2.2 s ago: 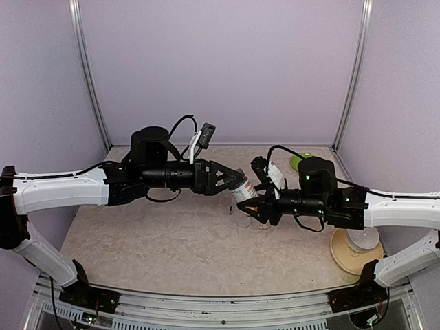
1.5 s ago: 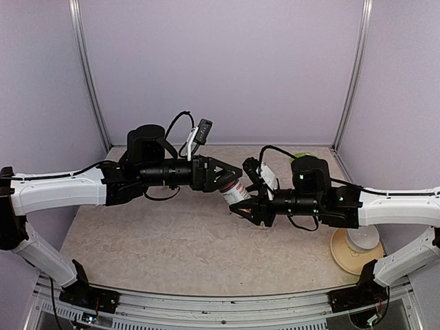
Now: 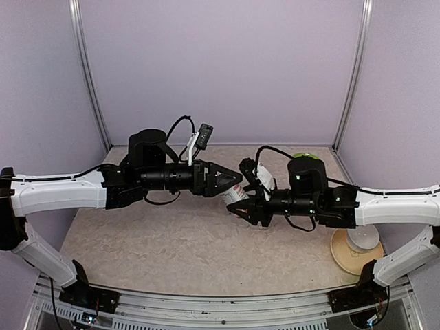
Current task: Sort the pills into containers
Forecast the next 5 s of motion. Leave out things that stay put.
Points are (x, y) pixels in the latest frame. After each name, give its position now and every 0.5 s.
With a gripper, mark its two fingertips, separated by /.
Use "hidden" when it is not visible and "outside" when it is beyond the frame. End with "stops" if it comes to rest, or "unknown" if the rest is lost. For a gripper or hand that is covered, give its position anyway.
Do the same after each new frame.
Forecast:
pill bottle with grey cap: (236, 197) (239, 192) (244, 187) (242, 189) (237, 194) (239, 195) (244, 195) (246, 196) (246, 198) (244, 206) (245, 205)
robot's left gripper: (228, 174)/(242, 178) (228, 173)/(241, 178) (227, 168)/(239, 173) (227, 170)/(240, 174) (227, 170)/(239, 173) (225, 174)/(239, 176) (226, 180)/(239, 179) (230, 184)/(239, 182) (231, 186)/(239, 185) (230, 192)/(234, 196) (228, 190)/(227, 206)
robot's right gripper: (229, 207)/(237, 194) (230, 206)/(238, 194) (239, 198)/(248, 186) (237, 200)/(246, 188) (229, 207)/(236, 195) (235, 204)/(243, 191) (239, 211)/(247, 197) (241, 209)/(250, 195) (241, 210)/(250, 196) (240, 219)/(246, 206) (241, 220)/(243, 210)

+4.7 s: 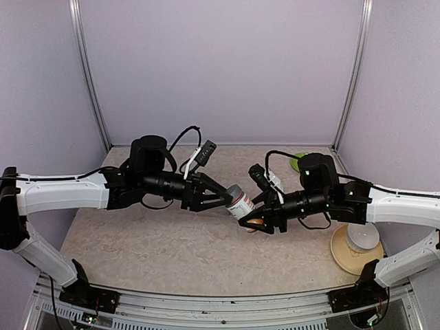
pill bottle with grey cap: (243, 209) (245, 202) (246, 194) (244, 192) (242, 193) (241, 193) (236, 195) (232, 197) stops
robot's left gripper: (229, 195)/(231, 201) (227, 181)/(231, 194) (225, 172)/(238, 174) (225, 175)/(240, 175) (226, 174)/(240, 174) (226, 174)/(240, 174) (224, 178)/(238, 178) (225, 180)/(238, 180) (225, 178)/(234, 178) stops
robot's right gripper: (240, 222)/(244, 211) (242, 214)/(246, 204) (242, 205)/(250, 193) (238, 204)/(246, 192) (237, 206)/(245, 194) (237, 204)/(245, 192) (231, 209)/(239, 197) (225, 208)/(233, 196) (226, 207)/(234, 194) (225, 206)/(234, 194) (223, 212)/(240, 187)

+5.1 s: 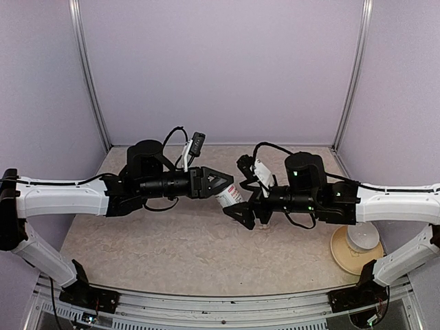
pill bottle with grey cap: (230, 196) (222, 197) (210, 195) (205, 184) (204, 175) (216, 167) (229, 169) (233, 173) stops
robot's left gripper: (225, 179)/(232, 180) (217, 179)/(225, 180) (203, 179)/(214, 180) (196, 172)/(208, 172) (196, 162)/(208, 164) (210, 155)/(222, 157) (226, 155)/(238, 159) (230, 161)/(242, 167) (227, 158)/(248, 168) (215, 149)/(239, 156) (213, 177)/(234, 180)
robot's right gripper: (224, 211)/(240, 186) (233, 208)/(252, 185) (250, 199)/(273, 182) (255, 201)/(279, 185) (259, 203)/(283, 188) (261, 205)/(285, 191) (262, 207)/(287, 193) (263, 207)/(287, 193) (262, 207)/(287, 194) (267, 204)/(290, 194) (269, 200)/(290, 197)

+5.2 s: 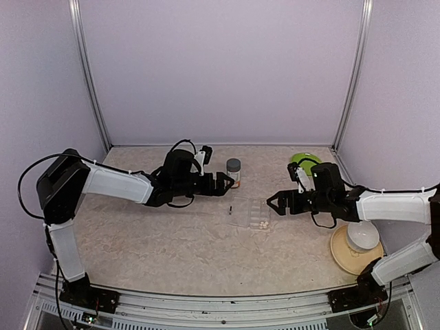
robot's left gripper: (213, 182)/(233, 183) (214, 206)/(232, 203) (218, 215)/(236, 211) (219, 217)/(236, 211) (207, 209)/(225, 203) (208, 211)/(225, 205) (214, 215)/(230, 210) (219, 214)/(234, 209) (220, 212)/(234, 207) (215, 207)/(230, 202) (220, 208)/(235, 203)
robot's right gripper: (268, 201)/(288, 199) (263, 209)/(282, 209) (259, 215)/(277, 215) (254, 216)/(270, 216) (246, 224)/(261, 223) (247, 225)/(264, 223) (252, 212)/(270, 210) stops

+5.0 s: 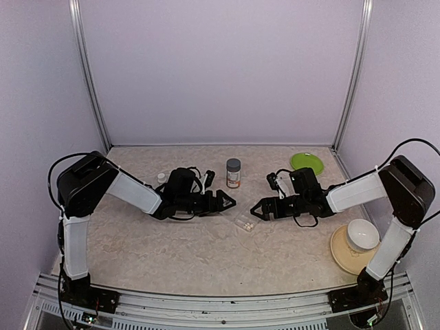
clear plastic pill organizer: (243, 211) (245, 211) (248, 213) (251, 216) (250, 217) (251, 218) (252, 219) (253, 220) (255, 221) (258, 222) (260, 222)
robot's left gripper: (220, 208)/(235, 204) (228, 205)/(240, 202) (237, 208)/(247, 207) (243, 207)/(253, 206) (243, 207)/(253, 207) (246, 207)/(256, 206) (249, 212)/(259, 212) (251, 214)/(262, 213) (253, 213)/(264, 212) (252, 216)/(263, 215) (255, 216)/(267, 216)
robot's right gripper: (252, 211)/(269, 209) (251, 211)/(268, 209) (250, 211)/(266, 209) (248, 211)/(264, 210) (255, 212)/(267, 216) (255, 209)/(263, 215) (255, 208)/(262, 214) (255, 208)/(263, 214) (260, 206)/(269, 212) (265, 203)/(275, 211) (266, 201)/(274, 210)

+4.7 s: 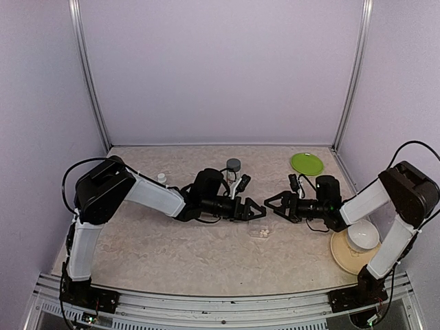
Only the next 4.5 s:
robot's left gripper: (253, 216)/(265, 215) (256, 217)/(268, 217) (260, 217)/(272, 219) (261, 221)/(273, 223) stops
robot's right gripper: (266, 202)/(275, 210) (267, 204)/(275, 213) (266, 205)/(272, 216) (266, 205)/(272, 215) (271, 194)/(279, 204) (261, 197)/(269, 206) (258, 204)/(268, 213) (260, 206)/(273, 213) (261, 211)/(275, 217) (258, 212)/(271, 219)

